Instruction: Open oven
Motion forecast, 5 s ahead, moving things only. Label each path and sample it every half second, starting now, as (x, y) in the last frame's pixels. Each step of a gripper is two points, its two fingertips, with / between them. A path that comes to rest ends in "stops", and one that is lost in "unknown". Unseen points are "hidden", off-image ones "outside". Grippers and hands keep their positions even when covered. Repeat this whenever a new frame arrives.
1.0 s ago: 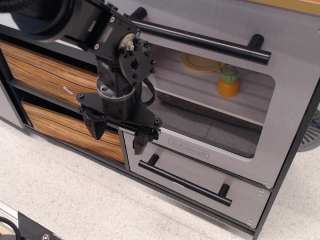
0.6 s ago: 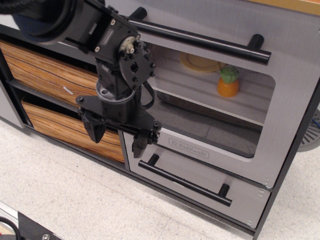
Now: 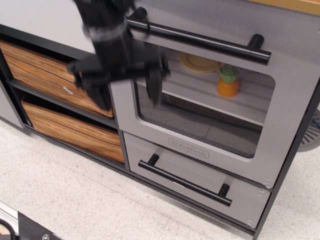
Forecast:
grey oven door with window and black handle: (202, 80) (202, 80) (202, 80) (202, 80) (193, 86) (189, 88) (184, 93) (180, 101) (180, 99) (181, 95) (181, 95)
black robot gripper: (106, 109)/(155, 104) (126, 67)/(170, 42) (138, 55)/(171, 23) (141, 62)/(170, 31) (130, 77)/(162, 47) (122, 79)/(158, 49) (93, 99)/(137, 75) (49, 150)/(92, 140) (6, 145)/(46, 140) (2, 111)/(41, 100) (35, 88)/(76, 74)

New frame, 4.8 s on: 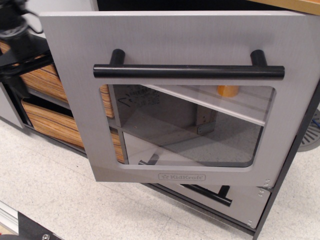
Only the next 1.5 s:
grey oven door with window and black handle: (182, 94) (181, 96) (174, 116) (183, 154)
black robot gripper: (26, 98)/(67, 83) (48, 73)/(90, 60) (62, 99)/(107, 89) (98, 150)/(142, 137)

